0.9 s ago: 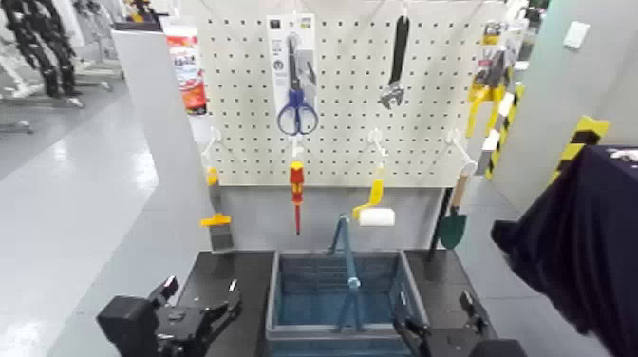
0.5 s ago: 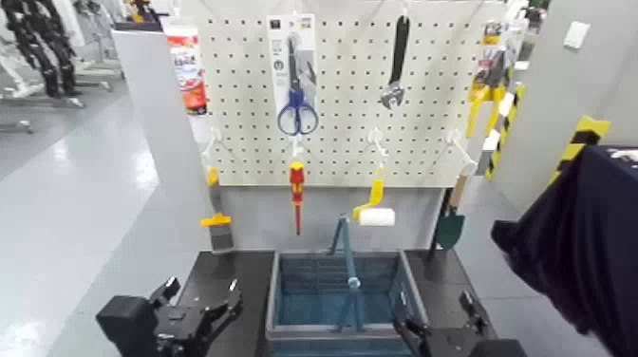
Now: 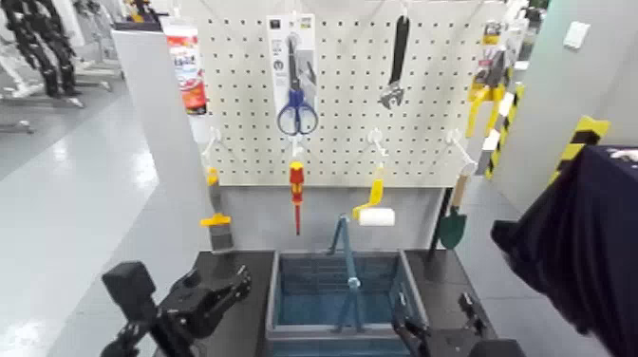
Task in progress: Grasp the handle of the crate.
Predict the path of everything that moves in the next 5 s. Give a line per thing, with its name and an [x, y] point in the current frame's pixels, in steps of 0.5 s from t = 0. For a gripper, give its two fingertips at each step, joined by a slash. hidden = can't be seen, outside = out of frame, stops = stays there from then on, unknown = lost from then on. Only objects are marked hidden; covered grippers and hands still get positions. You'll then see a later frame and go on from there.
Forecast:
robot's left gripper: [200, 276]/[247, 273] [246, 263]/[277, 253] [276, 261]/[296, 243] [299, 259]/[311, 233] [320, 260]/[327, 227] [335, 260]/[340, 223] [345, 262]/[349, 223] [356, 253]/[358, 230] [362, 245]/[362, 244] [361, 249]/[361, 248] [362, 254]/[362, 253]
robot's right gripper: [400, 302]/[463, 299] [398, 303]/[461, 300] [397, 303]/[459, 301] [395, 303]/[457, 301] [392, 302]/[454, 300] [388, 299]/[450, 297] [386, 297]/[447, 295] [387, 295]/[448, 293] [389, 294]/[451, 292] [391, 295]/[453, 293] [393, 297]/[455, 295]

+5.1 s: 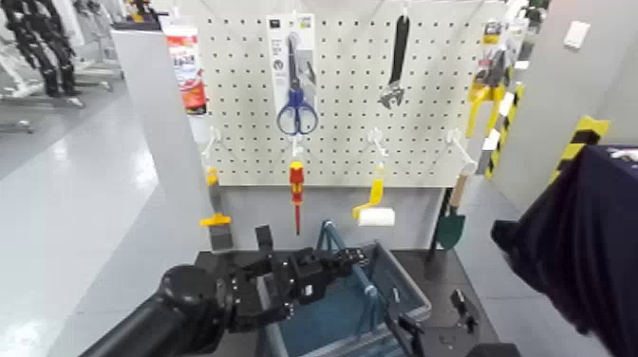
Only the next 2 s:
blue-grey plastic crate with handle: [341, 308] [345, 314] [341, 326] [347, 331] [347, 337]
robot's left gripper: [362, 256]/[362, 254] [364, 263]/[365, 262] [363, 283]/[363, 282] [368, 295]/[368, 294] [370, 303]/[370, 302]

